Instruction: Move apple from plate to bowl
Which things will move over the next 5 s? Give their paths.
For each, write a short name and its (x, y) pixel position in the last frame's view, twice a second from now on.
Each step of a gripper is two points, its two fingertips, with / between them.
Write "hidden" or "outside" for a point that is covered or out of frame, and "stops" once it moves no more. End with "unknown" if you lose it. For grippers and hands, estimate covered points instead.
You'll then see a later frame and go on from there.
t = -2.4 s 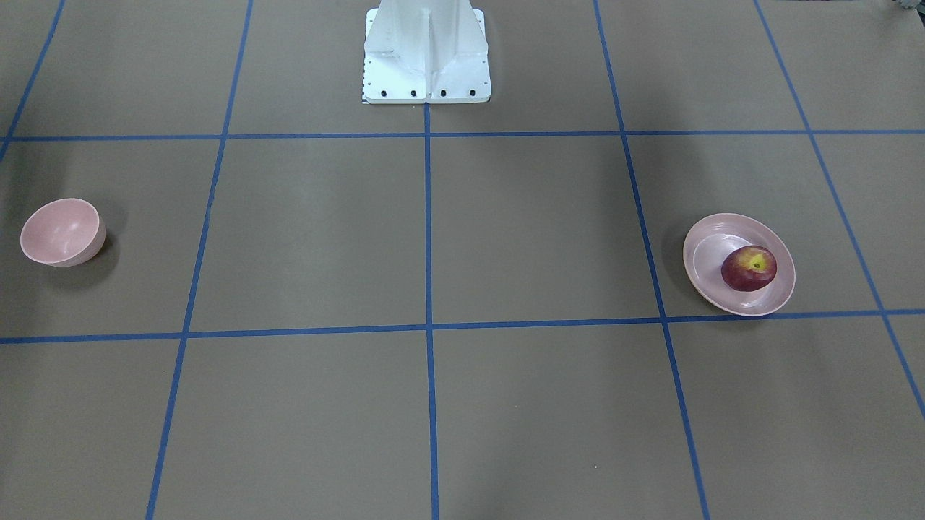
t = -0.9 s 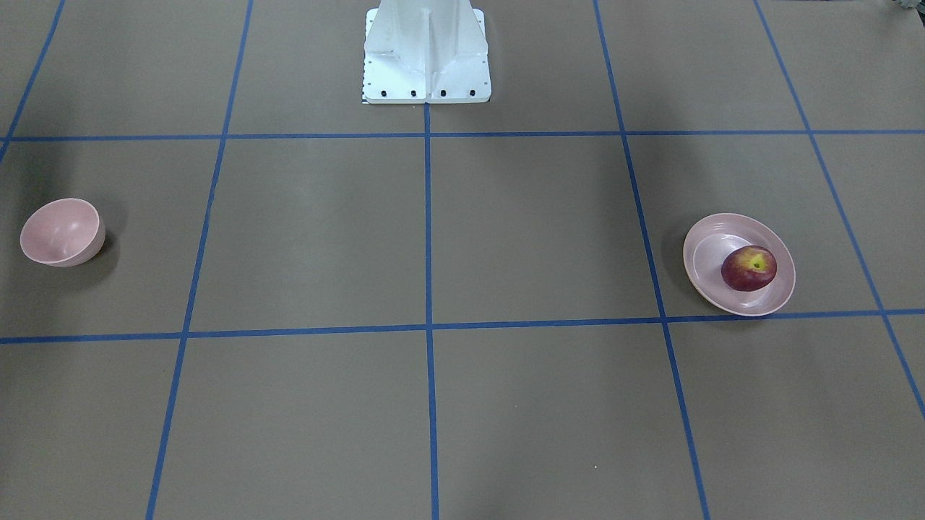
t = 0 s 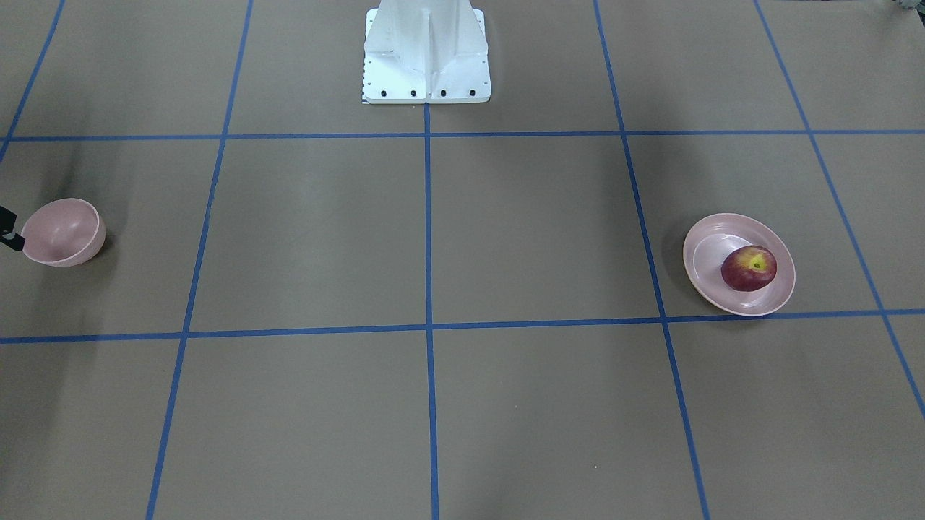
pink bowl: (62, 233) (62, 233) (62, 233) (65, 233) (77, 233) (133, 236) (262, 245) (346, 245) (380, 236) (413, 226) (430, 222)
robot's right gripper: (22, 263)/outside (40, 244)/outside (45, 242)/(3, 252) (44, 246)/(23, 252) (46, 251)/(44, 251) (95, 269)/(93, 269) (228, 269)/(226, 270) (353, 247)/(351, 247) (394, 227)/(392, 227) (400, 223)/(398, 223) (402, 223)/(400, 223)

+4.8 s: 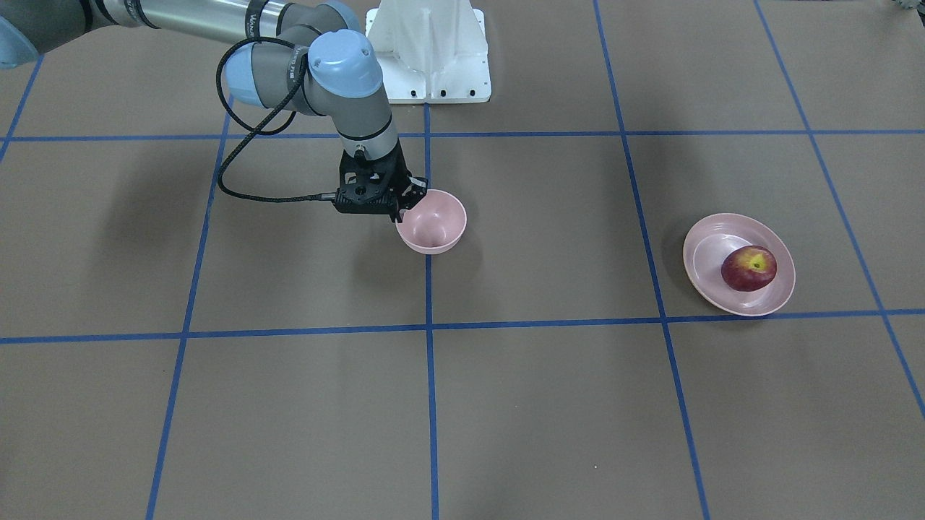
robot's left gripper: outside outside outside outside (913, 224)/(853, 214) (836, 240)/(778, 234) (807, 263)/(752, 255) (803, 279)/(750, 270) (793, 277)/(741, 268) (786, 273)/(735, 264) (785, 274)/(734, 265)
robot's right gripper: (402, 223)/(400, 223) (403, 224)/(399, 224) (414, 227)/(371, 228) (322, 272)/(263, 276) (99, 311)/(28, 326) outside outside stops

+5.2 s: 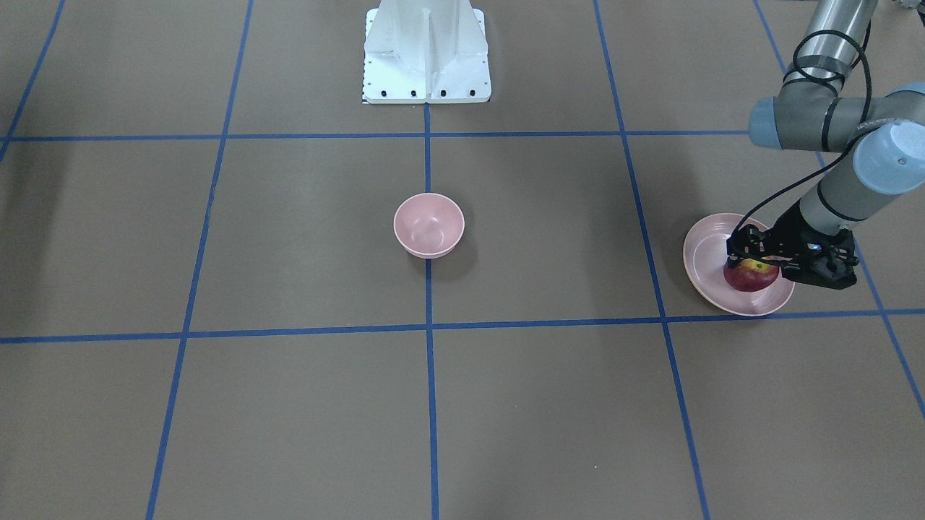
red apple: (750, 269) (751, 270) (741, 264) (724, 254) (620, 233) (484, 208) (450, 213) (434, 223) stops
robot's left gripper: (784, 274)/(734, 266) (781, 275)/(731, 267) (773, 275)/(731, 268) (755, 260)/(712, 252) (643, 236)/(597, 234) (507, 202)/(460, 204) (459, 214)/(414, 217) (450, 227)/(407, 230) (453, 231)/(410, 235) stops

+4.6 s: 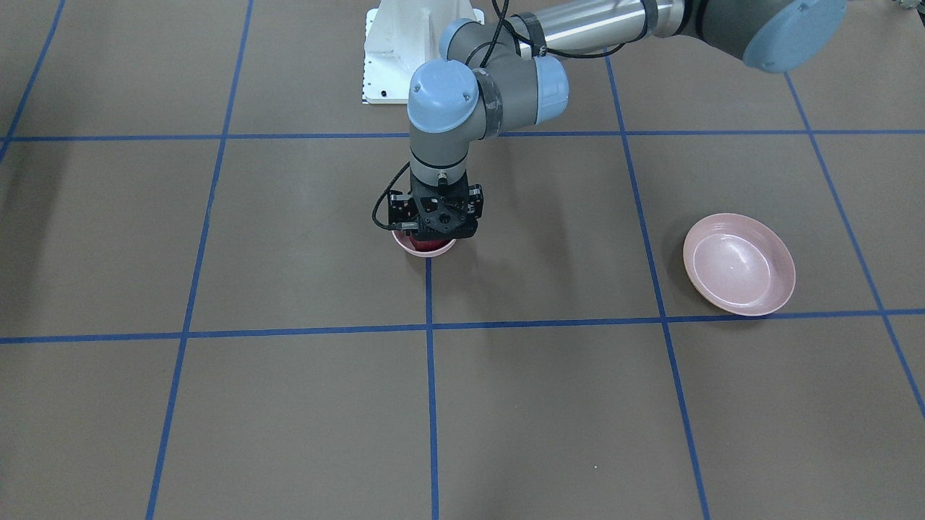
robot's left gripper: (458, 234)/(409, 238) (459, 234)/(407, 238) (522, 229)/(469, 229) (676, 237)/(617, 233) (872, 238)/(806, 233) outside/(924, 197) outside outside stops

